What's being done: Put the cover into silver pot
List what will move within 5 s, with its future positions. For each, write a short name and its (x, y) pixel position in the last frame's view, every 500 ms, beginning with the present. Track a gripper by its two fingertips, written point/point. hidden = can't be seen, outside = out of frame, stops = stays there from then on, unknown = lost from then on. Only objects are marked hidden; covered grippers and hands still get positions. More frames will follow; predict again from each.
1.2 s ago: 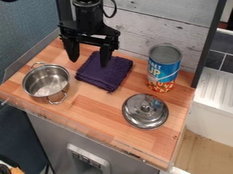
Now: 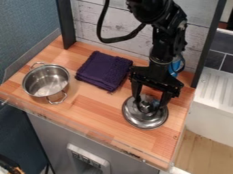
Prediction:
silver pot lid: (145, 111) (142, 112) (139, 114) (137, 118) (135, 124) (140, 122) (140, 122) (140, 122) (140, 122) (134, 113) (107, 91)
black robot gripper: (135, 99)/(161, 108) (133, 104)/(158, 112) (132, 105)/(152, 114) (133, 100)/(145, 106) (131, 93)/(138, 95) (111, 81)/(118, 82) (115, 94)/(130, 100) (120, 106)/(138, 113) (128, 116)/(141, 122) (126, 111)/(137, 115) (100, 90)/(110, 91)

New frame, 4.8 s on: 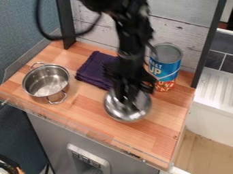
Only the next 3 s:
silver pot lid: (127, 103) (81, 79) (54, 80) (44, 77) (48, 75) (51, 76) (51, 76)
silver pot with handles: (47, 83) (47, 83) (47, 83) (47, 81) (49, 79) (51, 80) (51, 80)
black robot gripper: (121, 102)/(131, 104) (74, 78)/(83, 79) (47, 79)/(57, 79) (38, 77)/(48, 76) (42, 75)/(53, 74) (42, 73)/(59, 72) (36, 64)/(62, 65)

